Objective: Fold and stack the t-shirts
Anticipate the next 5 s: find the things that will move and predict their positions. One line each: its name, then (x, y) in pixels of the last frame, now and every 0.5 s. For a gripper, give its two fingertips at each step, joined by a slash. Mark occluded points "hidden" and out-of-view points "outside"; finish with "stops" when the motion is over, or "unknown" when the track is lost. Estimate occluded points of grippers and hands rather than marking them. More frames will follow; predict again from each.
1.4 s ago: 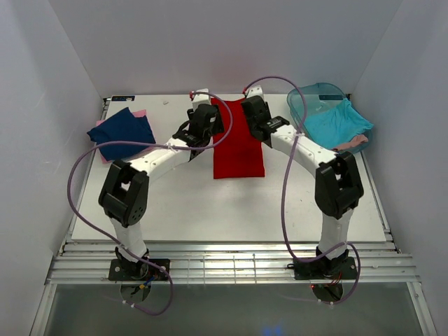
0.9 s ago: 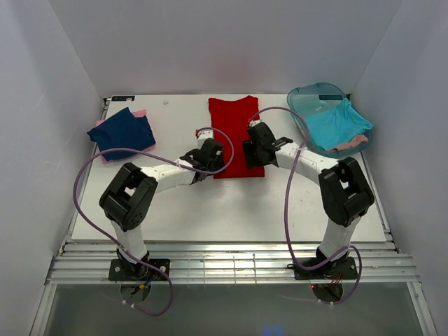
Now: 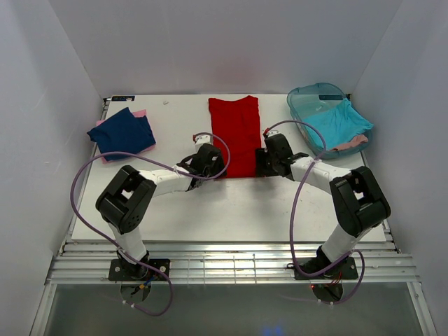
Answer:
red t-shirt: (237, 138) (240, 142) (244, 147) (246, 156) (242, 185) (240, 182) (240, 174) (241, 172) (241, 170) stops
left gripper: (214, 176)/(221, 173) (216, 181)/(222, 179) (218, 187)/(223, 185) (219, 197)/(223, 196) (218, 225)/(221, 223) (220, 216)/(223, 214) (217, 187)/(220, 185) (220, 169)/(223, 168) (222, 157)/(226, 157) (223, 147)/(227, 146) (192, 132)/(224, 139)
right gripper: (259, 174)/(267, 174) (260, 181)/(267, 181) (261, 188)/(266, 188) (263, 199)/(267, 199) (267, 225)/(271, 226) (258, 212)/(262, 213) (258, 187)/(261, 187) (259, 171)/(262, 171) (258, 161)/(261, 160) (256, 151)/(260, 150) (258, 145)/(269, 143)

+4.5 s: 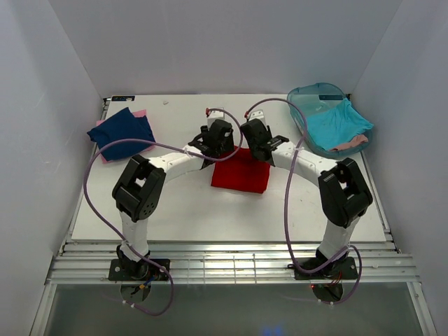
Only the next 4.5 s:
red t-shirt: (242, 167) (242, 167) (242, 167) (242, 167) (243, 168) (243, 168) (209, 151) (157, 122) (133, 116) (129, 132)
left gripper: (223, 146)/(227, 146) (193, 134)/(223, 141) (208, 167)/(221, 166) (214, 169)/(228, 164) (226, 170)/(238, 165) (233, 172)/(238, 169) (198, 151)/(202, 150) (147, 122)/(152, 120) (121, 121)/(127, 119) (115, 138)/(120, 135)
right gripper: (255, 150)/(260, 150) (258, 147)/(269, 145) (257, 175)/(264, 174) (257, 178)/(263, 177) (257, 179)/(264, 178) (258, 178)/(265, 178) (260, 173)/(267, 172) (264, 174)/(272, 173) (267, 181)/(275, 180) (267, 181)/(275, 181)

